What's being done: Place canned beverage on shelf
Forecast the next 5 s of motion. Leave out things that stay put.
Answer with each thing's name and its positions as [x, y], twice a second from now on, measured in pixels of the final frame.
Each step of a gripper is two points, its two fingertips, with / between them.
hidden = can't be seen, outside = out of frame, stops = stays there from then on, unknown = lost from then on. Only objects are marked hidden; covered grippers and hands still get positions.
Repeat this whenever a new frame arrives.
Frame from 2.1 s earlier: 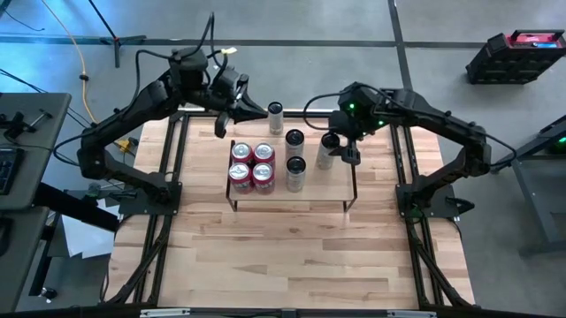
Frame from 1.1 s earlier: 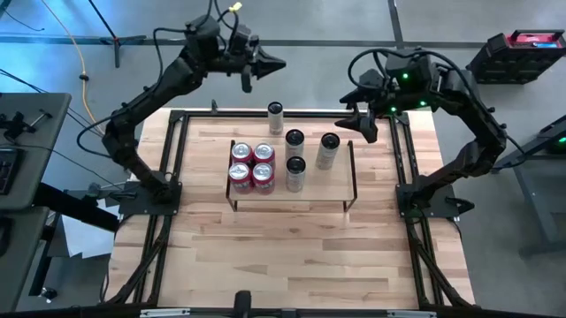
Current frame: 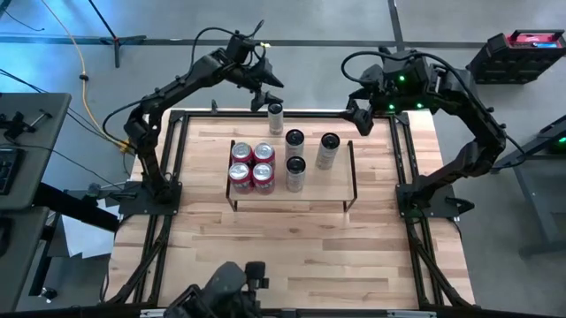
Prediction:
slim silver can with black top: [276, 118] [276, 118] [276, 118] [276, 118] [276, 118] [276, 118] [276, 118] [276, 118] [276, 117] [276, 115] [276, 107]
robot's left gripper: [284, 88]/[283, 102] [287, 91]/[288, 104] [280, 95]/[279, 109] [280, 98]/[279, 112] [279, 100]/[279, 114] [278, 101]/[279, 115] [279, 103]/[279, 117] [278, 103]/[277, 118] [278, 104]/[278, 117] [277, 104]/[277, 115] [276, 94]/[279, 106]
robot's right gripper: [338, 114]/[348, 98] [333, 100]/[342, 80] [335, 83]/[349, 68] [331, 80]/[345, 65] stops

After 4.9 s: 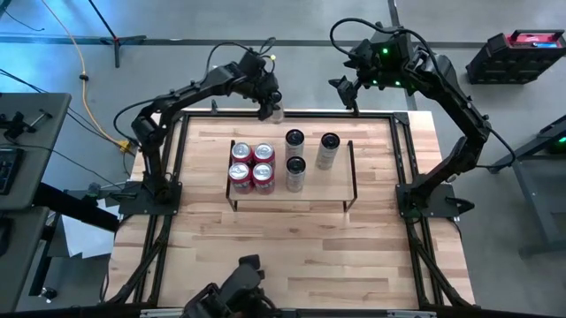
slim silver can with black top: [276, 109] [275, 99] [268, 71] [260, 64] [267, 64] [273, 65] [277, 67] stops
robot's left gripper: [277, 96]/[279, 107] [272, 84]/[278, 94] [257, 59]/[266, 62] [242, 52]/[252, 53] [254, 56]/[264, 55] [260, 56]/[271, 55] stops
robot's right gripper: [330, 80]/[344, 65] [330, 81]/[343, 64] [313, 85]/[321, 62] [292, 97]/[298, 72] [279, 81]/[289, 56] [273, 77]/[283, 53] [271, 77]/[281, 53] [271, 78]/[281, 54] [287, 84]/[295, 60] [293, 85]/[301, 62] [293, 84]/[301, 63]

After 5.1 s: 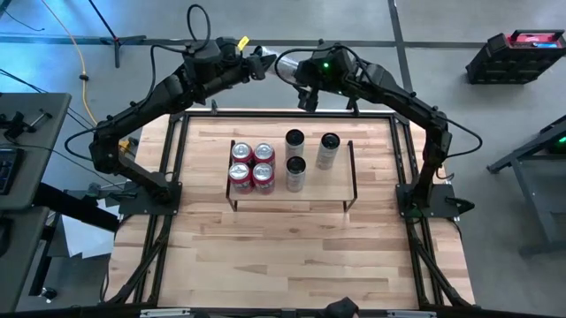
slim silver can with black top: [279, 64] [279, 64] [279, 64] [279, 64] [277, 61] [274, 58] [272, 53] [268, 39] stops
robot's left gripper: [264, 56]/[274, 55] [264, 56]/[274, 55] [264, 56]/[274, 55] [264, 56]/[274, 55] [264, 56]/[275, 55] [264, 54]/[275, 54] [264, 49]/[275, 50] [266, 39]/[277, 43] [268, 31]/[280, 38] [268, 29]/[281, 39] [267, 26]/[279, 36]
robot's right gripper: [294, 85]/[302, 65] [293, 85]/[300, 65] [293, 83]/[300, 66] [293, 83]/[300, 66] [293, 83]/[299, 66] [290, 81]/[296, 64] [286, 74]/[294, 57] [276, 67]/[286, 53] stops

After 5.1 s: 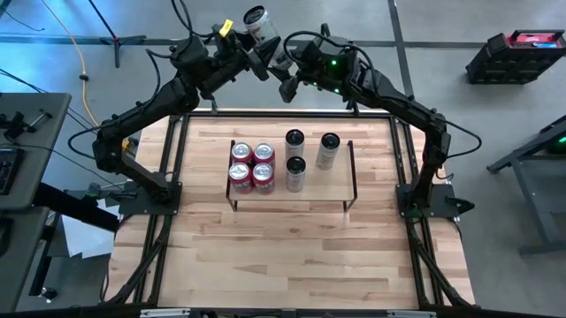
slim silver can with black top: [267, 37] [267, 37] [267, 38] [267, 38] [266, 39] [257, 40] [264, 64] [271, 79] [274, 85] [277, 89] [279, 92]
robot's left gripper: [267, 26]/[280, 36] [268, 27]/[279, 36] [268, 27]/[279, 36] [268, 28]/[279, 36] [268, 27]/[279, 36] [253, 22]/[266, 33] [259, 52]/[269, 68] [268, 65]/[273, 82] [275, 72]/[278, 89] [279, 71]/[282, 89] [280, 73]/[283, 90]
robot's right gripper: [271, 67]/[282, 53] [271, 67]/[281, 54] [271, 69]/[282, 55] [271, 69]/[282, 55] [272, 76]/[285, 60] [288, 79]/[301, 61] [305, 75]/[317, 55] [280, 82]/[293, 63] [283, 96]/[291, 74] [282, 89]/[292, 69] [282, 93]/[292, 75]

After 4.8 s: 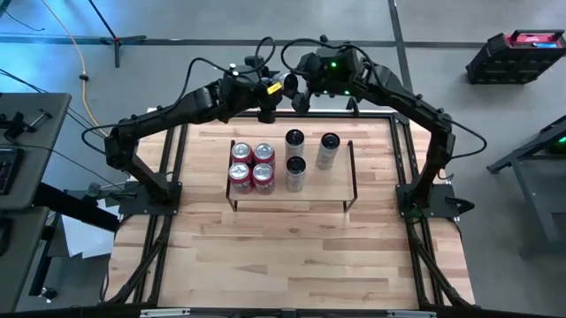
slim silver can with black top: [278, 90] [281, 94] [283, 95] [283, 95] [283, 95] [283, 94] [283, 94] [283, 94] [283, 94] [285, 87] [292, 69]
robot's left gripper: [279, 72]/[282, 89] [283, 77]/[285, 94] [285, 80]/[287, 97] [286, 79]/[288, 96] [286, 79]/[288, 96] [285, 78]/[288, 95] [285, 78]/[287, 95] [285, 78]/[287, 95] [285, 75]/[288, 97] [275, 71]/[278, 93] [250, 53]/[257, 75]
robot's right gripper: [282, 89]/[292, 72] [284, 95]/[294, 78] [285, 96]/[295, 79] [285, 95]/[296, 80] [283, 93]/[293, 80] [284, 93]/[294, 82] [283, 92]/[292, 82] [283, 92]/[292, 82] [283, 92]/[292, 82] [284, 89]/[293, 80] [296, 75]/[305, 65]

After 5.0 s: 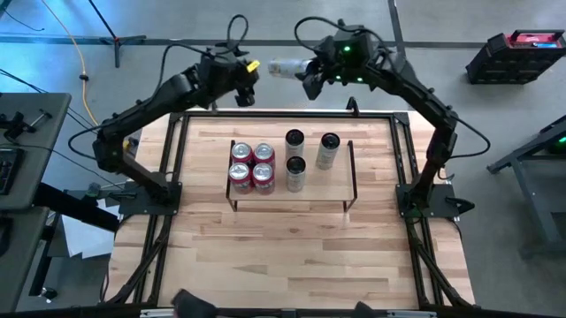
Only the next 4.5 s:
slim silver can with black top: [292, 69] [306, 115] [321, 161] [327, 190] [328, 202] [327, 198] [336, 184] [337, 173] [341, 174] [346, 176]
robot's left gripper: [250, 53]/[257, 75] [218, 39]/[232, 60] [211, 38]/[227, 58] [213, 41]/[228, 60] [214, 54]/[228, 74] [216, 63]/[228, 82] [214, 66]/[226, 84] [200, 65]/[216, 81] [207, 73]/[222, 86] [209, 72]/[224, 85]
robot's right gripper: [296, 75]/[305, 65] [312, 74]/[321, 60] [332, 152]/[328, 133] [346, 188]/[350, 176] [332, 207]/[340, 195] [329, 199]/[337, 187] [338, 188]/[344, 174] [341, 179]/[341, 163] [344, 181]/[344, 165] [350, 181]/[351, 165]

